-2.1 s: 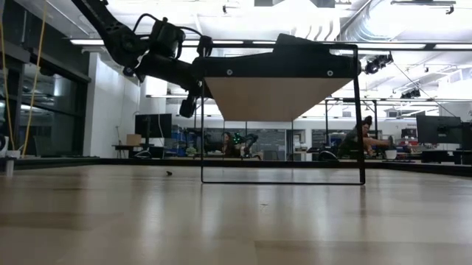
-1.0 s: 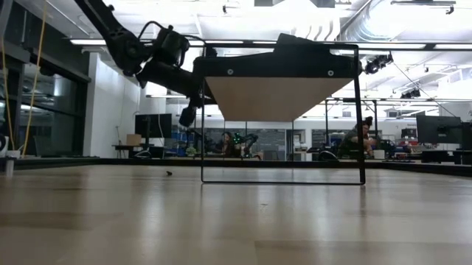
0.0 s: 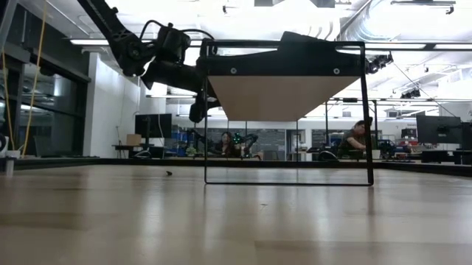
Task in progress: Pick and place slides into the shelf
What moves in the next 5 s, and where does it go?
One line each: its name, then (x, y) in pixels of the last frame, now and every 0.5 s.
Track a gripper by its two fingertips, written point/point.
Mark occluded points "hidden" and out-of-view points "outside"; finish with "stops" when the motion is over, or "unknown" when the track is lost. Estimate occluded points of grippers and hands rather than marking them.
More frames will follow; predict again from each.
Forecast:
robot's left gripper: (237, 103)/(243, 78) (227, 99)/(231, 76) (218, 100)/(219, 79) (222, 92)/(220, 69) (223, 84)/(220, 61) (220, 51)/(211, 28) stops
robot's right gripper: outside (294, 15)/(301, 9) (267, 28)/(272, 32) (277, 70)/(283, 74) (280, 97)/(286, 99) (275, 58)/(281, 62) (299, 81)/(305, 82) (305, 100)/(312, 100) (289, 65)/(296, 67) (281, 76)/(289, 78) (286, 89)/(294, 90)

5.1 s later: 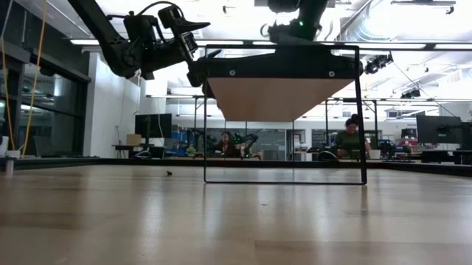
robot's left gripper: (220, 50)/(211, 26) (215, 36)/(203, 13) outside outside outside outside (125, 1)/outside (119, 14)/outside (136, 34)/(122, 14) (163, 28)/(151, 10) (138, 18)/outside
robot's right gripper: (283, 84)/(291, 84) (255, 44)/(261, 50) outside/(241, 13) outside outside outside outside outside outside outside outside

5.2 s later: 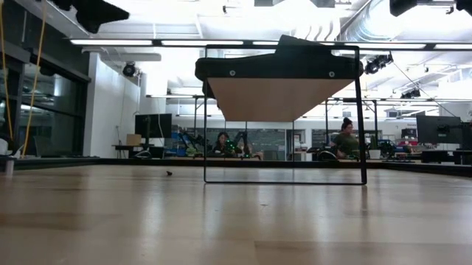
robot's left gripper: (130, 15)/outside (117, 40)/(101, 17) (115, 51)/(95, 27) (116, 59)/(94, 36) (111, 62)/(83, 41) (106, 74)/(77, 56) stops
robot's right gripper: outside outside outside outside (423, 1)/(391, 23) (428, 59)/(397, 76) (431, 76)/(401, 92) stops

